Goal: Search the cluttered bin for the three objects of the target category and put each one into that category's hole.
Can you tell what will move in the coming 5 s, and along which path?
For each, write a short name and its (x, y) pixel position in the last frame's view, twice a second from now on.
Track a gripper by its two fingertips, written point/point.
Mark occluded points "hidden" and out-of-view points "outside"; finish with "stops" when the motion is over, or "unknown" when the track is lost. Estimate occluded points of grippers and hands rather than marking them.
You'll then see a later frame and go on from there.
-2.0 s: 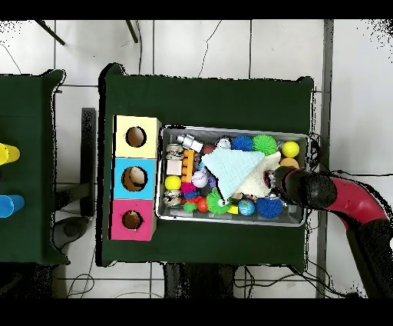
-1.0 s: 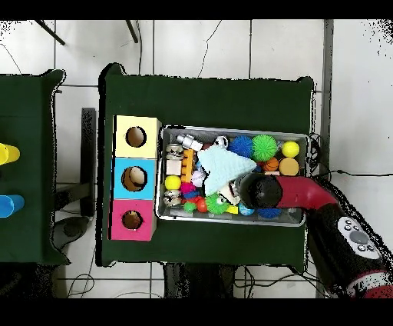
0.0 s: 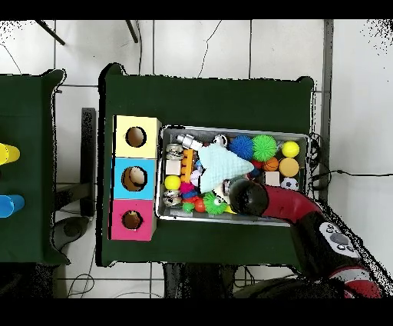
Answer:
cream cloth: (226, 185) (223, 180) (221, 175) (222, 174) (227, 178) (229, 180) (232, 181) (234, 181) stops
light blue cloth: (221, 165) (218, 162) stops
gripper: (234, 184)/(234, 184) (230, 179)/(230, 179) (226, 172)/(226, 172) (228, 170)/(228, 170) (235, 177)/(235, 177) (238, 181)/(238, 181) (241, 182)/(241, 182) stops

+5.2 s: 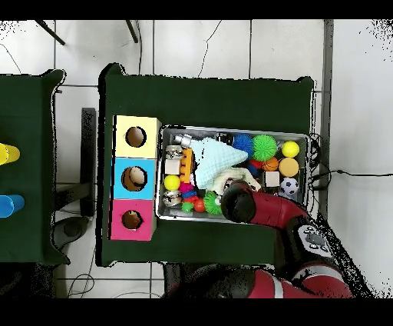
cream cloth: (235, 182) (234, 184) (233, 185) (231, 185) (225, 187) (215, 189) (204, 191) (204, 191) (206, 194) stops
gripper: (241, 184)/(241, 184) (240, 186)/(240, 186) (238, 188)/(238, 188) (237, 188)/(237, 188) (233, 188)/(233, 188) (214, 192)/(214, 192) (186, 196)/(186, 196) (188, 195)/(188, 195) (208, 199)/(208, 199) (211, 198)/(211, 198) (221, 201)/(221, 201)

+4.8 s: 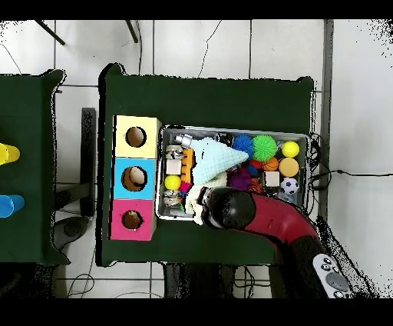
gripper: (214, 198)/(214, 198) (233, 210)/(233, 210) (241, 216)/(241, 216) (241, 215)/(241, 215) (242, 214)/(242, 214) (244, 209)/(244, 209) (254, 205)/(254, 205) (262, 198)/(262, 198) (259, 189)/(259, 189) (254, 186)/(254, 186) (247, 183)/(258, 187)

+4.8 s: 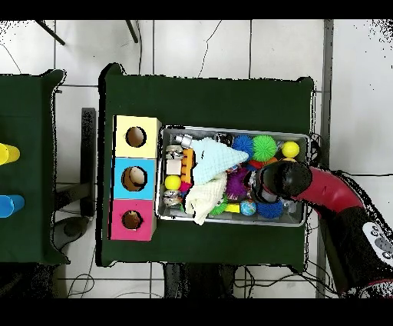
gripper: (248, 184)/(257, 188) (248, 180)/(258, 185) (250, 179)/(260, 184) (252, 177)/(263, 182) (258, 161)/(268, 166) (264, 149)/(274, 154) (266, 150)/(276, 155) (267, 164)/(278, 168) (263, 176)/(274, 181) (259, 188)/(269, 193) (256, 197)/(266, 202)

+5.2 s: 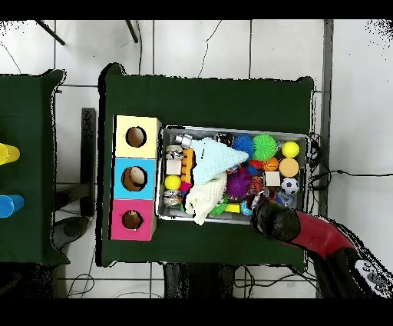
gripper: (254, 199)/(264, 204) (253, 198)/(263, 203) (259, 197)/(270, 201) (261, 197)/(272, 202) (254, 198)/(265, 203) (246, 200)/(256, 204) (246, 198)/(257, 202) (247, 197)/(257, 202) (250, 197)/(260, 202) (252, 193)/(263, 198) (254, 186)/(264, 191)

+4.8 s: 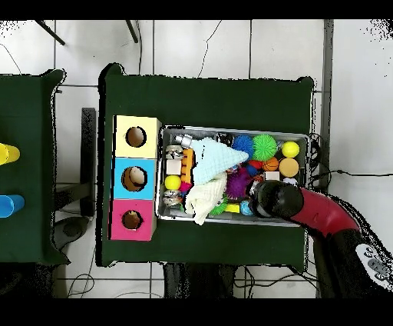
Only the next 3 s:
gripper: (253, 187)/(263, 193) (254, 181)/(265, 187) (252, 175)/(263, 180) (249, 169)/(259, 174) (250, 167)/(260, 172) stops

